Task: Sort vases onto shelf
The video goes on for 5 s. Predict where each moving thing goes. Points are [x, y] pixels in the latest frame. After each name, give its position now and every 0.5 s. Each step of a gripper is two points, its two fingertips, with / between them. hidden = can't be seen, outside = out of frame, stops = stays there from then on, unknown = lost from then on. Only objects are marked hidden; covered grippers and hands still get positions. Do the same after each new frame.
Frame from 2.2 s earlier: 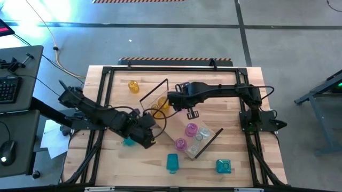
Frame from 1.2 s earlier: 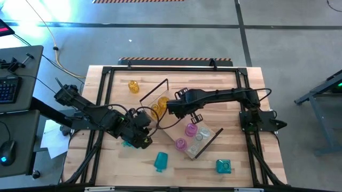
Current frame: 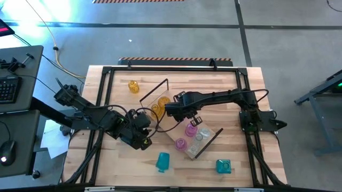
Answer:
robot's right gripper: [189, 111]/[187, 109] [186, 110]/[185, 107] [186, 109]/[184, 107] [184, 108]/[183, 105] [180, 104]/[179, 103] [176, 99]/[176, 99] [175, 100]/[175, 100] [174, 103]/[174, 103] [175, 105]/[175, 105] [176, 106]/[176, 106] [176, 107]/[176, 107]

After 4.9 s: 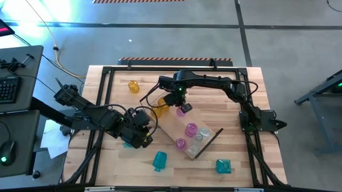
slim pink glass vase: [181, 110] [181, 110] [181, 111] [183, 111] [184, 112] [186, 113] stops
robot's right gripper: [177, 107]/[177, 107] [175, 108]/[175, 108] [177, 107]/[177, 107] [178, 109]/[178, 109] [180, 109]/[180, 109] [183, 110]/[183, 110] [185, 112]/[185, 112] [185, 111]/[185, 111] [185, 111]/[185, 111] [179, 98]/[179, 98] [186, 72]/[186, 72]

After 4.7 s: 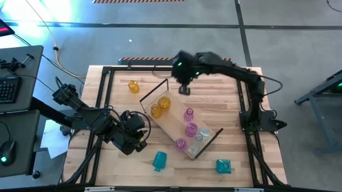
robot's left gripper: [145, 127]/[147, 130] [158, 112]/[159, 116] [173, 108]/[173, 112] [177, 106]/[177, 110] [179, 103]/[178, 106] [181, 105]/[180, 108] [181, 112]/[181, 112] [187, 111]/[187, 111] [187, 105]/[187, 105] [190, 107]/[190, 107] [191, 110]/[191, 110]
robot's right gripper: [177, 84]/[177, 84] [194, 74]/[194, 74] [221, 75]/[221, 75] [238, 71]/[238, 71] [237, 74]/[237, 74] [228, 80]/[228, 80] stops

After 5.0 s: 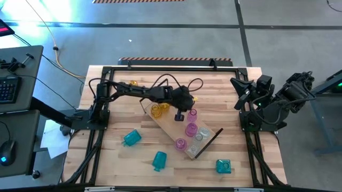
slim pink glass vase: [192, 115] [193, 118] [193, 119] [193, 119] [195, 120] stops
robot's left gripper: [191, 110]/[191, 110] [193, 113]/[193, 113] [193, 112]/[193, 112] [189, 115]/[189, 115] [191, 116]/[191, 116] [192, 118]/[192, 118] [193, 118]/[193, 118] [193, 114]/[193, 114] [191, 100]/[191, 100] [174, 109]/[174, 109] [167, 150]/[167, 150]

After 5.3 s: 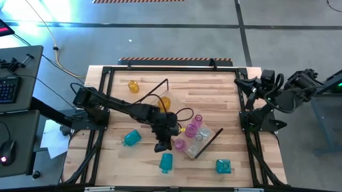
robot's left gripper: [171, 150]/[171, 150] [177, 151]/[177, 151] [179, 149]/[179, 149] [180, 148]/[180, 148] [181, 146]/[181, 146] [180, 144]/[180, 144] [180, 142]/[180, 142] [171, 142]/[171, 142] [144, 130]/[144, 130] [123, 140]/[123, 140] [117, 146]/[121, 152]
robot's right gripper: [234, 81]/[234, 81] [233, 82]/[233, 82] [233, 83]/[233, 83] [233, 84]/[233, 84] [232, 85]/[232, 85] [232, 85]/[232, 85] [232, 85]/[232, 85] [231, 88]/[231, 88] [218, 105]/[218, 105] [209, 111]/[209, 111] [208, 111]/[208, 111]

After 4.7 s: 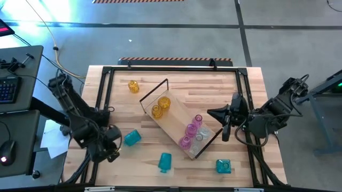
square teal glass vase: [131, 138] [131, 138] [131, 138] [132, 139] [134, 138] [133, 140] [138, 137] [146, 134] [162, 132] [168, 125] [174, 118]
robot's left gripper: [117, 146]/[118, 148] [118, 146]/[123, 152] [120, 139]/[125, 145] [122, 138]/[126, 145] [126, 142]/[129, 149] [126, 144]/[127, 148] [123, 147]/[124, 151] [135, 136]/[136, 140] [152, 134]/[153, 137] [159, 127]/[161, 130] [169, 121]/[171, 125]
robot's right gripper: [207, 112]/[207, 112] [209, 109]/[209, 109] [214, 103]/[214, 103] [215, 102]/[215, 102] [214, 102]/[214, 102] [214, 102]/[214, 102] [214, 102]/[214, 102] [214, 104]/[214, 104] [212, 109]/[212, 109] [205, 106]/[205, 106] [202, 104]/[202, 104]

